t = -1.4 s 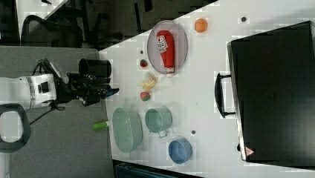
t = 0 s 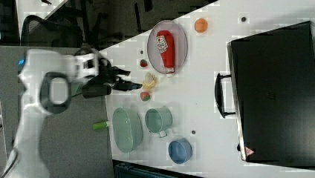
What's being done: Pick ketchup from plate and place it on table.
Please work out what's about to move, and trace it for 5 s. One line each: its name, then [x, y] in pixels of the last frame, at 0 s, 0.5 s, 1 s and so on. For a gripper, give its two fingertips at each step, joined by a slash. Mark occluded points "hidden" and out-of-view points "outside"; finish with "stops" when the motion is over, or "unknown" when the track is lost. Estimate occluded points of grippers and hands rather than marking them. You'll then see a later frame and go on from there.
red ketchup bottle: [166, 51] [166, 51] [166, 51] [166, 51] [165, 50] [162, 48] [156, 60] [151, 73] [150, 85] [177, 98] [187, 103]
robot gripper: [142, 86]/[130, 73] [162, 71]/[155, 68] [172, 61]/[163, 60] [176, 58]/[165, 58] [174, 55]/[163, 56] [170, 54]/[159, 55] [163, 69]/[152, 68] [156, 84]/[145, 82] [154, 98]/[143, 95] [181, 108]/[170, 105] [180, 108]/[167, 103]

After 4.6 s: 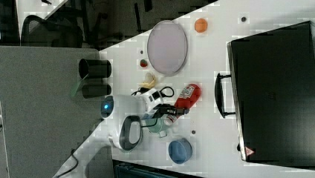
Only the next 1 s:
red ketchup bottle: [185, 102] [188, 104] [191, 105]
robot gripper: [188, 111]/[177, 108] [176, 107]/[163, 102] [165, 103]/[150, 95]

